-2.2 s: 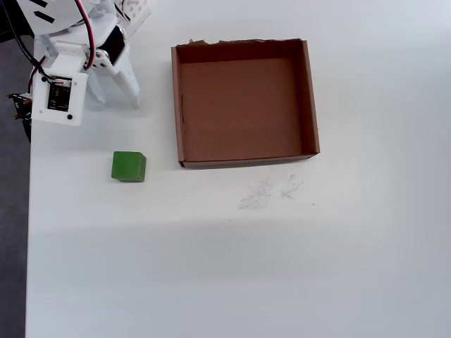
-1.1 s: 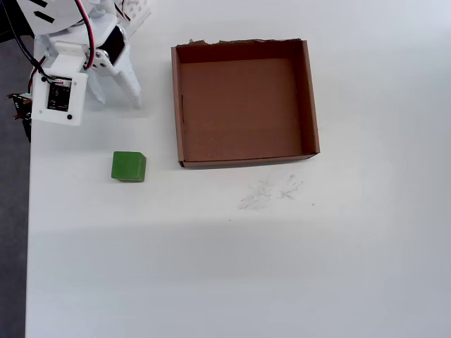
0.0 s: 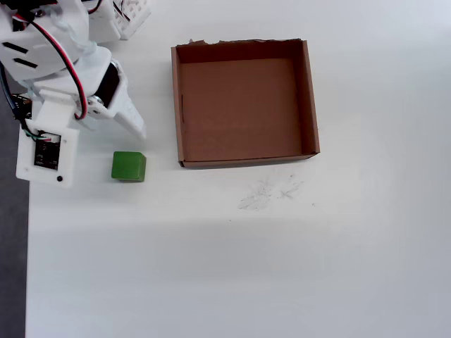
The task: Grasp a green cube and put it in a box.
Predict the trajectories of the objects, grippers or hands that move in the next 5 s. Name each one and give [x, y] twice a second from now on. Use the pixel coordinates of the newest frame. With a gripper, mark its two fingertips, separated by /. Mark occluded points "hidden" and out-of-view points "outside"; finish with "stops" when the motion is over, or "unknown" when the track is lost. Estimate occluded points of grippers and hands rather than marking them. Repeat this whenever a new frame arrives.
green cube: [129, 166] [129, 166] [129, 166] [129, 166] [128, 168] [128, 166] hidden hidden hidden [225, 98] [225, 98]
white gripper: [144, 139]/[96, 130] [146, 159]/[98, 148] [148, 179]/[99, 167] [151, 177]/[105, 167] [147, 176]/[109, 168] [147, 174]/[112, 166] [172, 149]/[138, 147] [214, 112]/[181, 118] [240, 90]/[207, 102] [240, 91]/[206, 105] [227, 92]/[186, 104]

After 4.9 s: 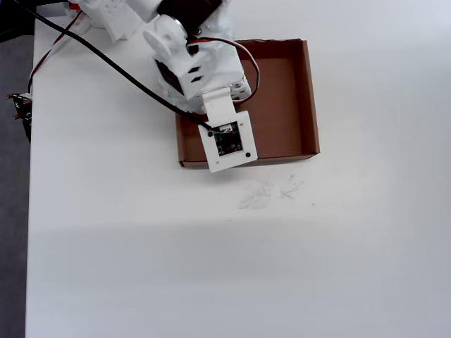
white gripper: [238, 91]/[197, 104] [184, 98]/[143, 103] [147, 101]/[109, 100] [138, 97]/[104, 97] [132, 98]/[99, 97] [132, 99]/[99, 97] [137, 102]/[103, 100] [140, 107]/[106, 104] stops

